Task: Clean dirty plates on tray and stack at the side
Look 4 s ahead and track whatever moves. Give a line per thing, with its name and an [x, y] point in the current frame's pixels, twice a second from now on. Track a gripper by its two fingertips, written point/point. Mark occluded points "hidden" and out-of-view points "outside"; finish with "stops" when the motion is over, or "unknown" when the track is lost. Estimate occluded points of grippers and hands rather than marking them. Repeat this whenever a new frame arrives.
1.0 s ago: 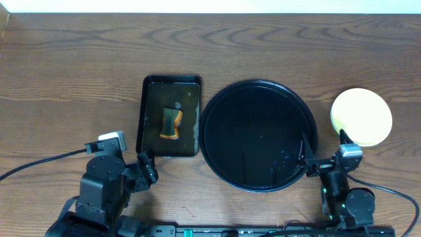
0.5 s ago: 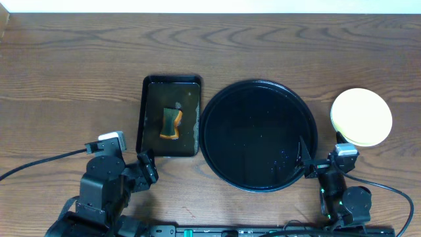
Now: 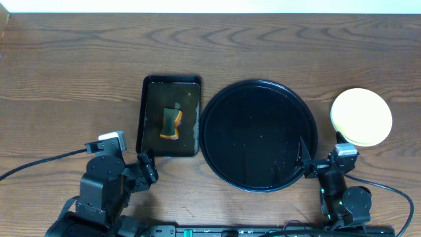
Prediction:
robot's left gripper: [121, 158]/[150, 152] [119, 158]/[148, 153] [109, 156]/[136, 148] [113, 138]/[138, 132] [117, 137]/[143, 133] stops

